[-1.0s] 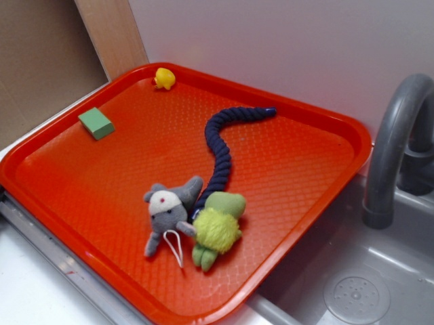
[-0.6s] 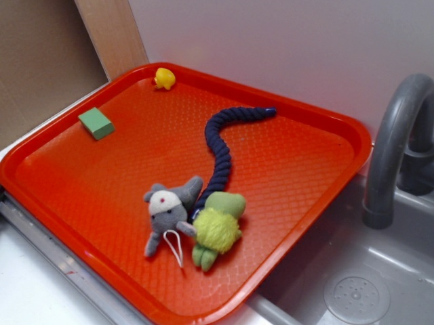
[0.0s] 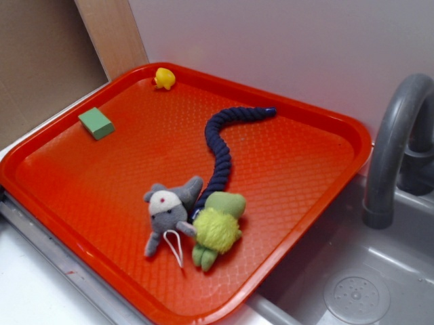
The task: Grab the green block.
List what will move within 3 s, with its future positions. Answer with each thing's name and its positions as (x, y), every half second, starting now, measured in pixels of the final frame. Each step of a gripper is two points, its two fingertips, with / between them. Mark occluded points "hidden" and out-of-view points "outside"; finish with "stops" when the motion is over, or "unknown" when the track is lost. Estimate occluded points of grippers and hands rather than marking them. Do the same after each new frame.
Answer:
green block: (96, 123) (96, 123) (96, 123) (98, 123) (100, 122) (90, 107) (61, 65)
robot's right gripper: outside outside/(40, 30) (58, 93)/(88, 61) (77, 123)/(112, 97) (92, 135)/(126, 115) (92, 125)/(122, 109) (58, 79)/(92, 61)

